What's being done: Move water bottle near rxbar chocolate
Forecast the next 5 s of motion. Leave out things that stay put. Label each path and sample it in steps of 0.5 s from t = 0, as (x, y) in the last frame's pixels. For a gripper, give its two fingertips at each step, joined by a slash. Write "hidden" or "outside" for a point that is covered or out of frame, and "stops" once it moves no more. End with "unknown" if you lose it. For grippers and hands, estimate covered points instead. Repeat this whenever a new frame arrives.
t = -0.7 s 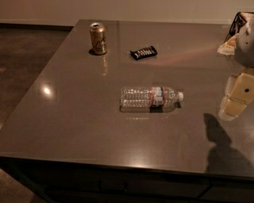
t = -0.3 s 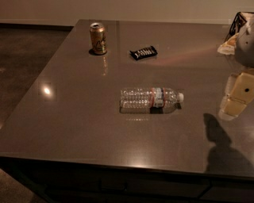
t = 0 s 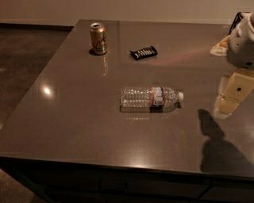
clear plastic water bottle: (151, 97) (151, 96) (151, 97) (151, 97) (150, 95) (150, 94) (151, 85) (153, 74) (157, 64) (160, 58) (162, 59)
robot gripper: (220, 117)/(221, 92) (203, 114)/(203, 91) (185, 114)/(184, 91) (171, 114)/(170, 92) (162, 117)/(160, 94) (156, 109)/(156, 94) (156, 97)/(155, 86) (157, 84)/(157, 74) (160, 75)/(161, 65) (162, 68)/(163, 59) (163, 68)/(165, 60)

